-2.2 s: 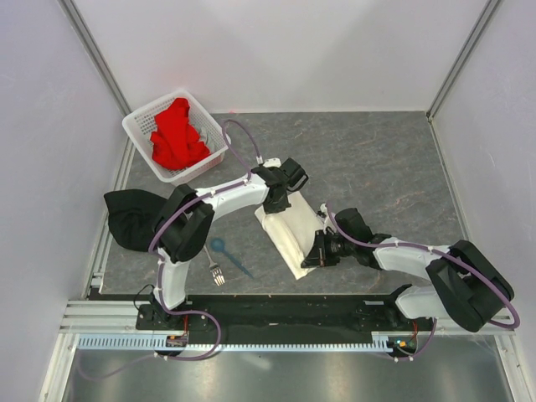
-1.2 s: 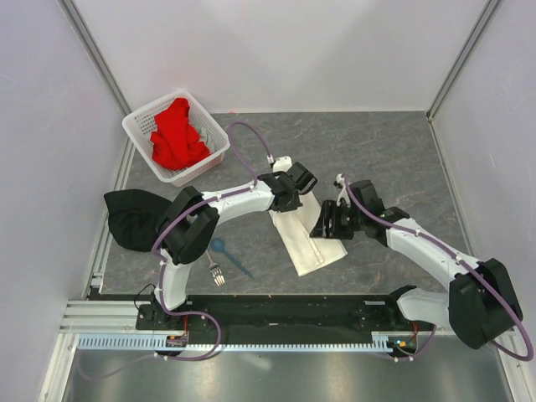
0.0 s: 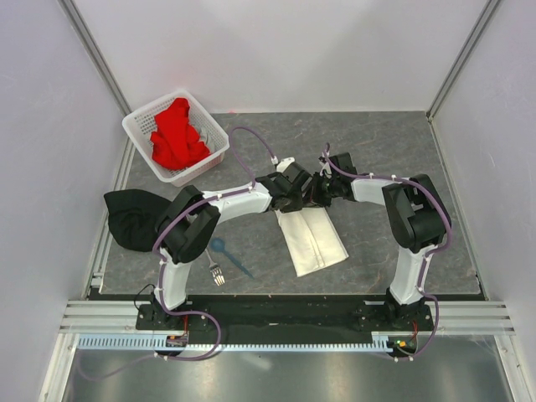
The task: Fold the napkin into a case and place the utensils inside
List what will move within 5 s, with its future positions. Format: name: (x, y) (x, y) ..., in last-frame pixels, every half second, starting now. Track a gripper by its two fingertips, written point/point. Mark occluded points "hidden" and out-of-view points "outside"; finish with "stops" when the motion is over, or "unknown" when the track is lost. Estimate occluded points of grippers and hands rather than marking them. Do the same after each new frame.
robot's right gripper: (300, 205)/(300, 205) (313, 195)/(314, 195) (324, 242)/(325, 242) (324, 236)/(325, 236) (309, 203)/(309, 203) (304, 203)/(304, 203) (306, 203)/(306, 203) (305, 203)/(305, 203) (309, 195)/(309, 195) (316, 218)/(316, 218) (316, 231)/(316, 231)

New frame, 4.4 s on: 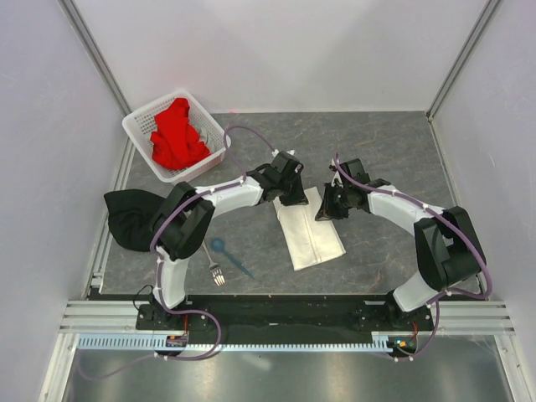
robot's left gripper: (307, 202)/(307, 202) (300, 199)/(300, 199) (298, 198)/(298, 198) (293, 197)/(293, 197) (289, 196)/(291, 196) (279, 195)/(282, 194) (277, 192)/(277, 192) (284, 193)/(284, 193) (287, 194)/(287, 194) (284, 192)/(287, 191) (280, 205)/(280, 205)
robot's right gripper: (316, 218)/(316, 218) (315, 229)/(315, 229) (314, 231)/(314, 231) (315, 233)/(315, 233) (315, 233)/(315, 233) (310, 226)/(310, 226) (300, 235)/(300, 235) (307, 244)/(307, 244) (313, 254)/(313, 254) (311, 244)/(311, 244) (291, 235)/(291, 235)

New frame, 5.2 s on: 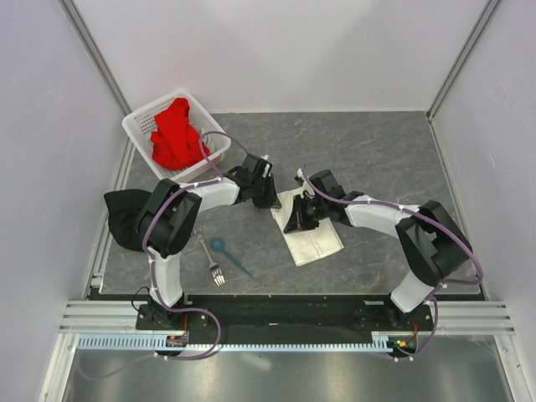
white cloth napkin: (305, 224) (305, 224) (305, 224) (305, 224) (305, 224) (299, 228) (294, 231) (290, 233) stops
robot's left gripper: (281, 206)/(281, 206) (281, 205)/(281, 205) (281, 205)/(281, 205) (281, 205)/(281, 205) (278, 205)/(281, 204) (300, 217)/(302, 217) (290, 245)/(291, 245) (274, 242)/(289, 247) (302, 256)/(320, 265) (308, 261)/(321, 267) (307, 267)/(308, 268)
robot's right gripper: (285, 231)/(285, 231) (285, 240)/(285, 240) (295, 257)/(295, 257) (296, 256)/(296, 256) (303, 247)/(303, 247) (333, 228)/(345, 232) (328, 236)/(338, 239) (320, 242)/(333, 247) (348, 230)/(370, 241) (347, 231)/(369, 242) (330, 231)/(349, 240)

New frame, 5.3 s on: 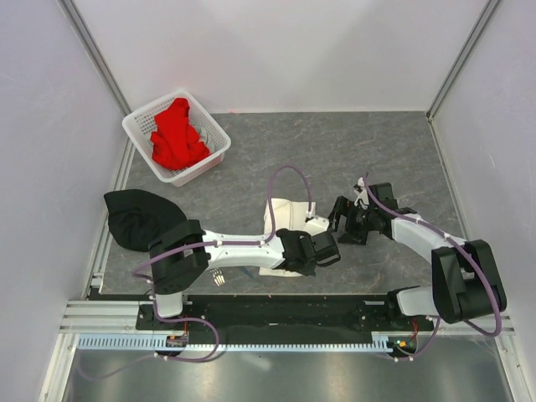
robot's left gripper: (305, 267)/(306, 267) (307, 263)/(307, 263) (309, 264)/(310, 264) (298, 255)/(307, 256) (286, 231)/(287, 231) (295, 230)/(295, 230) (297, 232)/(297, 232) (286, 238)/(287, 238) (289, 244)/(289, 244) (289, 246)/(289, 246) (293, 248)/(293, 248)
robot's right gripper: (320, 231)/(337, 240) (308, 231)/(321, 239) (309, 233)/(316, 237) (313, 235)/(313, 235) (315, 235)/(315, 235) (306, 230)/(306, 230) (297, 234)/(297, 234) (297, 234)/(297, 234) (293, 234)/(293, 234) (291, 233)/(291, 233) (289, 233)/(289, 233)

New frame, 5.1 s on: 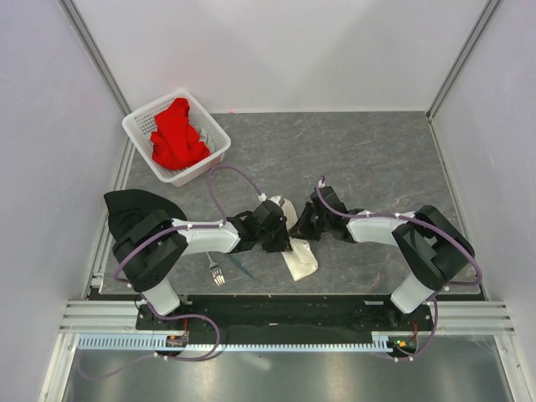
white cloth napkin: (294, 240) (292, 241) (289, 242) (287, 242) (286, 246) stops
robot's left gripper: (292, 249)/(293, 249) (270, 231)/(272, 230) (273, 206)/(296, 201) (271, 209)/(292, 207) (274, 211)/(274, 211) stops
robot's right gripper: (288, 234)/(288, 234) (289, 234)/(289, 234) (286, 236)/(286, 236) (285, 236)/(285, 236) (285, 238)/(288, 238) (287, 250)/(293, 250) (292, 265)/(294, 265) (277, 239)/(281, 239) (290, 262)/(294, 262) (266, 218)/(274, 217) (267, 225)/(274, 224)

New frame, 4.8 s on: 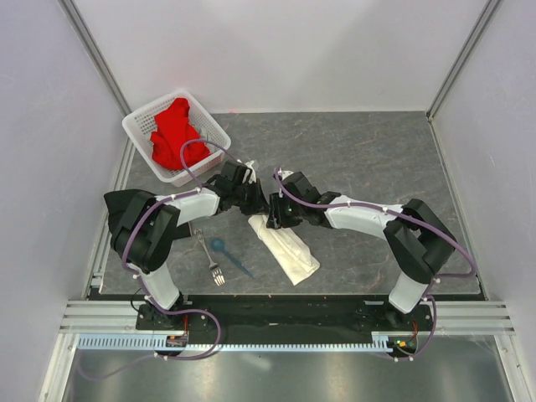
robot's left gripper: (272, 212)/(272, 212) (267, 213)/(272, 212) (259, 207)/(267, 204) (254, 208)/(262, 205) (247, 207)/(253, 204) (251, 218)/(256, 217) (255, 224)/(262, 223) (257, 223)/(260, 223) stops
robot's right gripper: (268, 225)/(275, 224) (267, 226)/(273, 224) (264, 222)/(271, 221) (261, 218)/(268, 216) (263, 216)/(265, 216) (267, 216)/(267, 216) (272, 214)/(272, 214) (273, 216)/(273, 216) (272, 220)/(272, 220) (265, 225)/(265, 225) (266, 223)/(266, 223)

